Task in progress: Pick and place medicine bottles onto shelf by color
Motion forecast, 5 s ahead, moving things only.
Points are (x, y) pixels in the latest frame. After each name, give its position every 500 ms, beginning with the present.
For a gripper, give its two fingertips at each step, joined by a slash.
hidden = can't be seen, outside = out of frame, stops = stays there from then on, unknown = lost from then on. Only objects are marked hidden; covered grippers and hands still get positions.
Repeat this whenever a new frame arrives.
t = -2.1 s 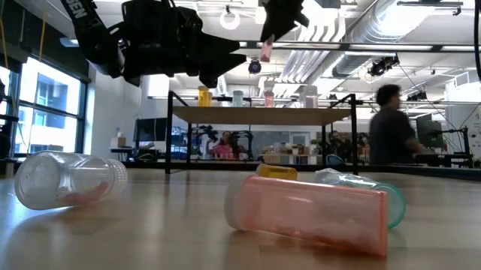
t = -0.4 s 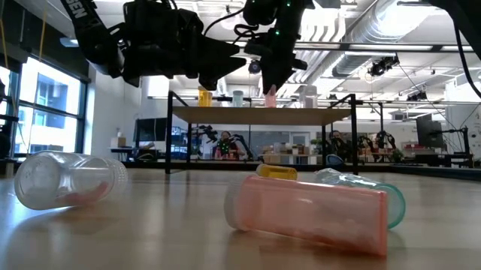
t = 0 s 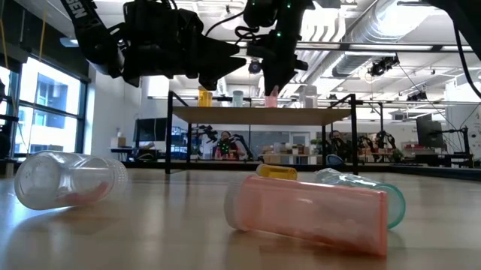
robot's left gripper: (245, 62)/(240, 51) (245, 62)/(240, 51) (245, 62)/(240, 52) (230, 64)/(226, 54) (216, 58)/(213, 48) stops
robot's right gripper: (269, 96)/(275, 96) (266, 94)/(274, 95) (270, 75)/(277, 77) (282, 60)/(287, 62) (319, 59)/(319, 63) (421, 68)/(416, 73) outside outside outside outside outside

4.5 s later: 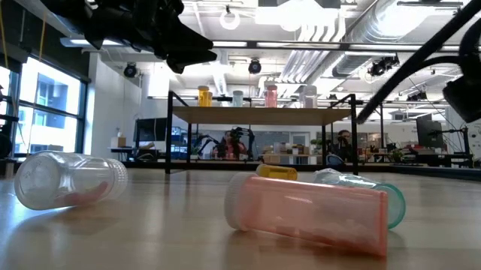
small teal medicine bottle: hidden hidden hidden (279, 57) (270, 34) (259, 12) (261, 4) (256, 5) (253, 6) (251, 7) (249, 10)
robot's left gripper: (216, 57)/(213, 48) (216, 57)/(213, 47) (214, 57)/(209, 44) (211, 60)/(206, 43) (211, 57)/(206, 38) (226, 21)/outside (249, 15)/outside (249, 25)/outside (250, 24)/outside (249, 18)/(248, 2) (249, 18)/(248, 5)
robot's right gripper: outside outside (401, 156)/(396, 162) (269, 62)/(266, 61) (263, 34)/(260, 27) (262, 21)/(258, 13) (266, 12)/(262, 4) (259, 16)/(255, 8) (248, 16)/(244, 9) (249, 17)/(245, 9) (249, 20)/(242, 5)

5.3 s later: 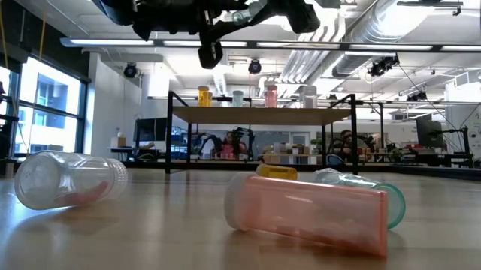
small teal medicine bottle: (249, 13) (243, 26) (236, 27) (217, 36) (200, 42) (194, 36) (188, 29) (189, 22) (191, 16) stops
robot's left gripper: (248, 24)/(247, 12) (244, 37)/(243, 27) (240, 33)/(239, 25) (214, 41)/(212, 33) (202, 56)/(200, 51) (195, 47)/(191, 41) (194, 42)/(189, 37) (195, 34)/(190, 28) (197, 29)/(193, 22) stops
robot's right gripper: (250, 22)/(241, 3) (247, 20)/(241, 2) (243, 23)/(245, 8) (241, 27)/(246, 15) (222, 12)/(230, 5) outside outside outside/(192, 9) outside/(191, 9) (189, 3)/(192, 11) (190, 3)/(192, 11)

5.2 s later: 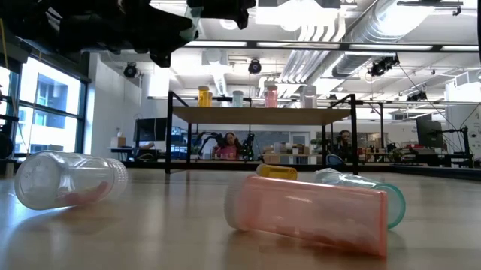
small teal medicine bottle: (192, 19) (195, 21) (222, 15) (238, 23) (237, 53) (237, 83) (237, 96) stops
robot's left gripper: (198, 34)/(193, 25) (200, 47)/(193, 35) (200, 48)/(193, 37) (190, 35)/(182, 20) (181, 34)/(172, 20) (181, 35)/(172, 20) (181, 36)/(172, 22) (181, 39)/(172, 25) (180, 40)/(172, 26) (180, 42)/(171, 29) (179, 47)/(170, 33)
robot's right gripper: (190, 4)/(192, 12) (192, 8)/(195, 15) outside (240, 32)/(246, 35) (229, 76)/(235, 78) (232, 86)/(238, 87) (232, 92)/(238, 92) (231, 93)/(240, 94) (235, 79)/(244, 80) (250, 71)/(257, 71) (275, 102)/(278, 101)

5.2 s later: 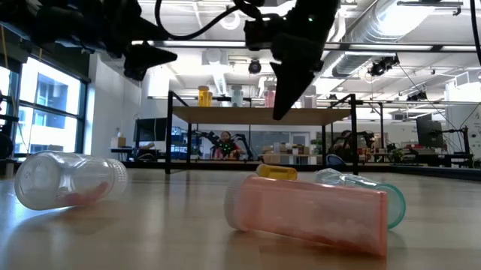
clear bottle with pink pills: (71, 180) (71, 180) (71, 180) (71, 180) (71, 180) (71, 180) (71, 180) (71, 180) (80, 179) (91, 178) (102, 176)
robot's left gripper: (177, 57)/(169, 38) (174, 36)/(165, 13) (164, 59)/(161, 39) (124, 102)/(121, 77) (92, 120)/(81, 90) (126, 67)/(116, 26) (107, 130)/(95, 108) (109, 150)/(103, 138) (85, 181)/(70, 179) (93, 183)/(70, 192) (94, 183)/(73, 190)
robot's right gripper: (276, 119)/(278, 117) (245, 93)/(254, 90) (274, 86)/(283, 79) (287, 87)/(297, 80) stops

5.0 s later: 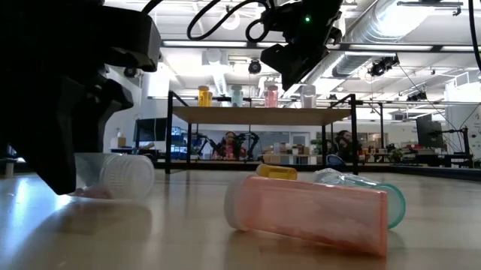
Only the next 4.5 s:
clear bottle with pink pills: (102, 176) (158, 140) (238, 86) hidden hidden hidden hidden (212, 4) (212, 3) (214, 1)
robot's left gripper: (94, 183)/(73, 190) (142, 170)/(119, 174) (270, 60)/(256, 37) outside outside outside (221, 25)/(207, 5) (221, 26)/(207, 6) (222, 24)/(207, 4) (226, 12)/outside
robot's right gripper: (285, 88)/(295, 82) (290, 73)/(298, 66) (311, 13)/(318, 18) outside outside outside outside outside outside outside

